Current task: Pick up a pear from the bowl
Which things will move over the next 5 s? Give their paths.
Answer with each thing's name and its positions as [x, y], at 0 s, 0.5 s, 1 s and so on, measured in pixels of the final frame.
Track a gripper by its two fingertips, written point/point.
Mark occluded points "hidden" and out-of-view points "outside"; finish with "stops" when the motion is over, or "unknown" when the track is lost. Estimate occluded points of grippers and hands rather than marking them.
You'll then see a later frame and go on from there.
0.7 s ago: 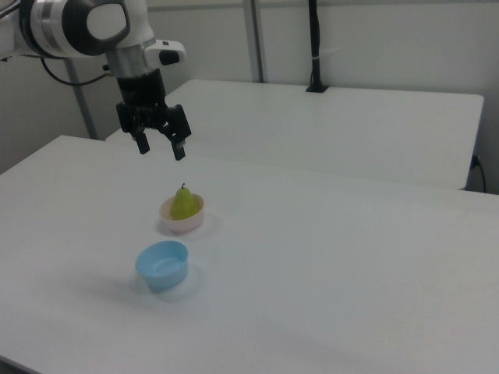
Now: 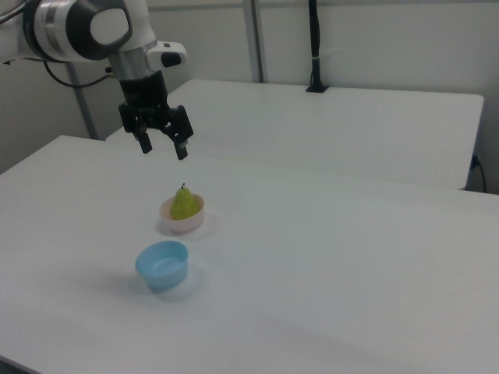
green pear: [184, 206] [184, 206] [184, 206] [184, 206] [184, 206] [182, 200] [180, 194] [191, 192] [219, 199] [250, 220] [260, 228]
gripper: [183, 158]/[151, 152] [188, 175]/[156, 171] [192, 191]/[161, 188] [197, 198]/[168, 195] [196, 202]/[169, 200] [192, 206]/[174, 205] [192, 198]/[173, 197] [192, 187]/[173, 185] [235, 201]/[216, 197] [266, 224]/[247, 221] [276, 224]/[250, 220]

